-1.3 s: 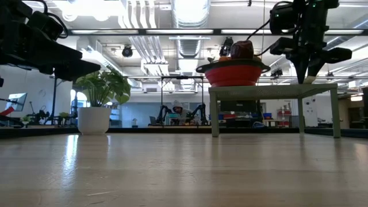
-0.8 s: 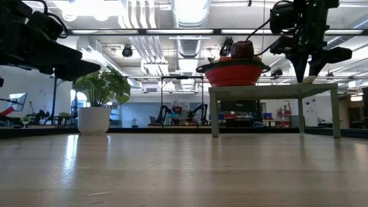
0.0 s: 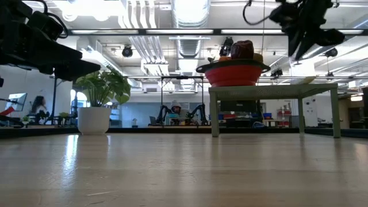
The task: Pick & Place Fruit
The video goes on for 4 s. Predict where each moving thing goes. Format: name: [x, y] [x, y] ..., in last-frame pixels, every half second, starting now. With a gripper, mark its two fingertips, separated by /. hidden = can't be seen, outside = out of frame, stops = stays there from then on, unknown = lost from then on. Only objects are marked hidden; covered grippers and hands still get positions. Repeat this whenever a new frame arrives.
robot's right gripper: [291, 60]/[297, 62] [287, 30]/[288, 31] [278, 22]/[278, 22] [291, 38]/[291, 38] [313, 21]/[313, 21] [304, 47]/[304, 47] [303, 57]/[303, 58] stops

